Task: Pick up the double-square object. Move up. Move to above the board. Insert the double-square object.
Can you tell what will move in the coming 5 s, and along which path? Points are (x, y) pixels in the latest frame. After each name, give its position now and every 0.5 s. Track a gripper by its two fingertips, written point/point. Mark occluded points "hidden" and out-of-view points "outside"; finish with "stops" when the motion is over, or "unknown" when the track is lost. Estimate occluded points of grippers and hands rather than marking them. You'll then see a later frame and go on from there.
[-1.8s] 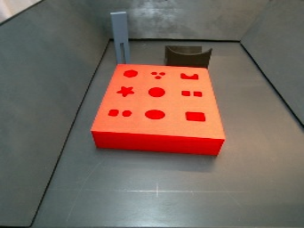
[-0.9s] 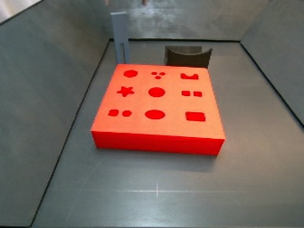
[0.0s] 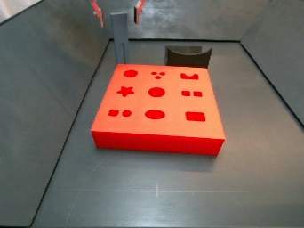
blue double-square peg: (121, 40) (121, 40) (121, 39) (123, 36) (122, 34) (122, 19) (127, 3) (128, 0) (129, 0) (138, 0) (154, 2)
gripper: (136, 25)/(106, 28) (136, 28)/(106, 30) (128, 27)/(115, 28) (130, 23)/(116, 25) (129, 21)/(116, 23) (127, 3)/(112, 5) outside outside outside outside outside

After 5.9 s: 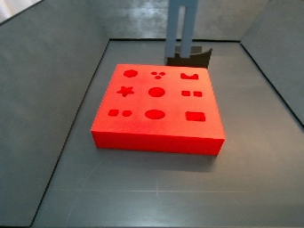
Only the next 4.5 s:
blue double-square peg: (182, 4) (194, 29) (206, 53) (210, 52) (201, 53) (202, 55) (202, 56) (199, 55) (198, 56) (190, 60)
red board with shaped holes: (158, 108) (158, 108) (158, 108) (158, 108) (158, 108) (158, 108) (158, 108) (157, 108) (155, 107) (151, 107)
gripper: outside (213, 4)/(189, 4) (221, 38)/(199, 38) (224, 38)/(203, 38) (216, 38)/(195, 38) (220, 41)/(198, 42) (212, 41)/(191, 42) (216, 41)/(195, 41) (213, 41)/(192, 41) (203, 54)/(183, 54)

